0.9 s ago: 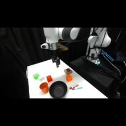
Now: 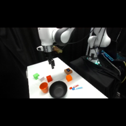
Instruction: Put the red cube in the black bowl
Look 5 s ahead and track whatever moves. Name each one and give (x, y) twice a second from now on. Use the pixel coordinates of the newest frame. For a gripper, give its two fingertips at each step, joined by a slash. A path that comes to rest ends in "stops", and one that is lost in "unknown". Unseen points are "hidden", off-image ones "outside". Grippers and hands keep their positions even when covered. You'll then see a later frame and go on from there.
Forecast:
red cube: (49, 79) (49, 79) (49, 79) (49, 79) (49, 79) (49, 79) (49, 78) (51, 76) (52, 74) (54, 74) (57, 78)
black robot gripper: (53, 69)/(50, 64) (51, 72)/(48, 67) (49, 76)/(47, 71) (49, 78)/(47, 73) (49, 79)/(48, 75) (49, 80)/(48, 76) (49, 80)/(48, 77) (51, 78)/(50, 75) (53, 76)/(51, 73) (55, 76)/(53, 73) (58, 80)/(55, 77)

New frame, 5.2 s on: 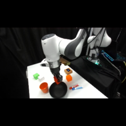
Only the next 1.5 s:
red cube: (58, 80) (58, 85) (59, 90) (61, 93)
black robot gripper: (59, 82)/(56, 79) (60, 86)/(56, 83) (61, 90)/(55, 84) (61, 89)/(56, 84)

